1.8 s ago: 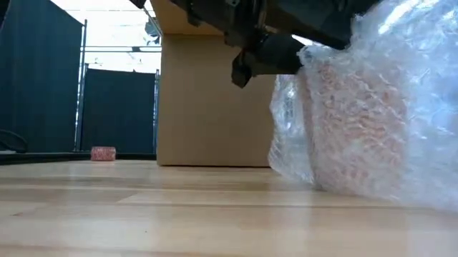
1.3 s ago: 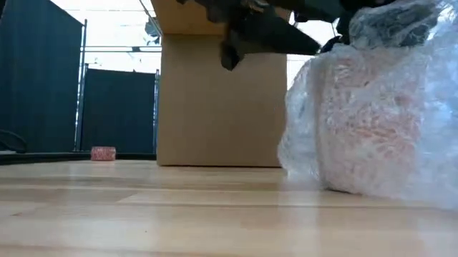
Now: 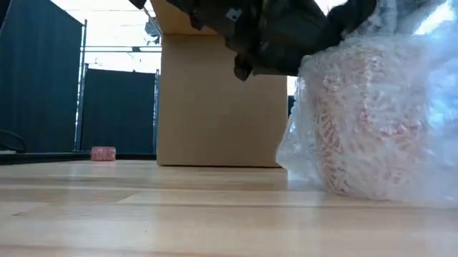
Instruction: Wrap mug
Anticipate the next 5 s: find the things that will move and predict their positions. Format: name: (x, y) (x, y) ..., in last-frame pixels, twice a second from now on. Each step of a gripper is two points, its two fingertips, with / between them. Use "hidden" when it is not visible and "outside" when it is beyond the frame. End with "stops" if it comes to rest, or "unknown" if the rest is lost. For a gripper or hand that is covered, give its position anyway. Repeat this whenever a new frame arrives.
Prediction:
orange patterned mug: (371, 123) (371, 123) (377, 121) (378, 121) stops
left gripper: (351, 61)/(333, 74) (351, 62)/(334, 75) (359, 58)/(341, 72) (359, 58)/(342, 72) (359, 58)/(342, 72) (359, 58)/(342, 72) (359, 58)/(342, 72) (361, 58)/(343, 72) stops
right gripper: (397, 30)/(333, 41) (394, 4)/(345, 31) (426, 43)/(358, 46) (393, 23)/(347, 34) (395, 3)/(363, 12) (399, 0)/(370, 9) outside (433, 29)/(380, 26) (440, 53)/(364, 51) outside outside

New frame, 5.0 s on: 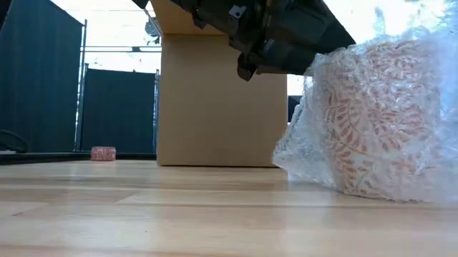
orange patterned mug: (381, 120) (378, 122) (379, 122) (384, 121) (384, 121) (381, 120) (386, 119) (381, 119) (379, 119) (371, 115) (379, 116)
clear bubble wrap: (381, 117) (377, 122) (375, 126) (379, 119) (379, 117) (381, 116) (382, 118) (384, 113) (383, 111) (381, 100) (382, 109)
left gripper: (364, 58)/(346, 72) (360, 60)/(342, 75) (362, 59)/(344, 73) (366, 57)/(348, 72) (365, 59)/(347, 73) (361, 55)/(343, 70) (363, 54)/(345, 69) (359, 56)/(341, 72) (353, 58)/(336, 74) (337, 63)/(321, 82) (364, 50)/(340, 71)
right gripper: outside (404, 71)/(355, 52) (404, 107)/(362, 77) (426, 33)/(364, 44) (415, 31)/(372, 31) (401, 56)/(369, 50) (386, 66)/(365, 63) (401, 31)/(374, 34) (446, 11)/(422, 10) (441, 23)/(411, 34) (443, 33)/(413, 33)

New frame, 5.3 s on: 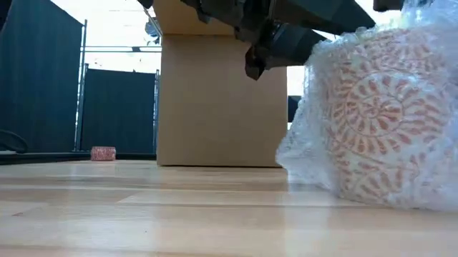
right gripper: (426, 7)/(383, 9) (437, 3)/(387, 10) (437, 24)/(386, 24) (421, 83)/(379, 57) (429, 67)/(384, 51) (394, 32)/(365, 32) (408, 51)/(379, 47) (408, 21)/(372, 29) (394, 39)/(369, 39) (405, 59)/(384, 53) (394, 52)/(373, 49)

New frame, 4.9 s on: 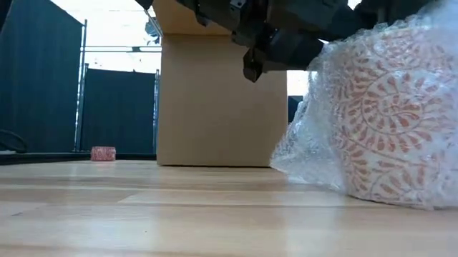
right gripper: (394, 50)/(372, 47) (394, 62)/(374, 58) (392, 70)/(375, 64) (393, 62)/(373, 57) (399, 49)/(372, 44) (383, 38)/(365, 34) (386, 53)/(368, 49) (382, 48)/(363, 45) (385, 55)/(365, 50) (394, 57)/(371, 51) (400, 54)/(378, 43)

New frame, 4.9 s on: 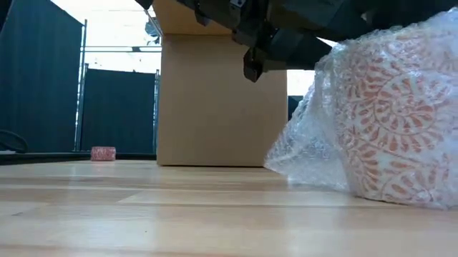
orange patterned mug: (404, 118) (404, 118) (402, 119) (402, 119) (402, 119) (402, 119) (402, 119) (402, 119) (396, 119) (386, 118) (386, 116)
right gripper: (401, 57)/(376, 50) (396, 41)/(383, 14) (428, 64)/(388, 54) outside outside outside outside outside outside (457, 29)/(452, 18) (457, 29)/(449, 20)

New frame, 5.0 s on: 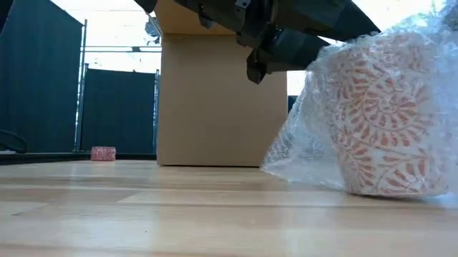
clear bubble wrap: (378, 114) (379, 117) (379, 117) (379, 117) (379, 117) (379, 116) (379, 116) (379, 117) (378, 119) (374, 123) (372, 124)
left gripper: (390, 44)/(359, 66) (402, 44)/(369, 68) (404, 44)/(371, 68) (406, 44)/(372, 68) (406, 44)/(373, 69) (406, 44)/(373, 69) (407, 44)/(373, 69) (407, 44)/(373, 69) (406, 44)/(372, 69) (407, 43)/(374, 67) (409, 42)/(377, 65)
right gripper: (457, 29)/(449, 20) outside outside outside (457, 11)/(449, 6) (453, 11)/(439, 7) (438, 8)/(419, 8) (422, 18)/(401, 19) (409, 39)/(387, 36) (403, 65)/(382, 59) (401, 56)/(381, 51)

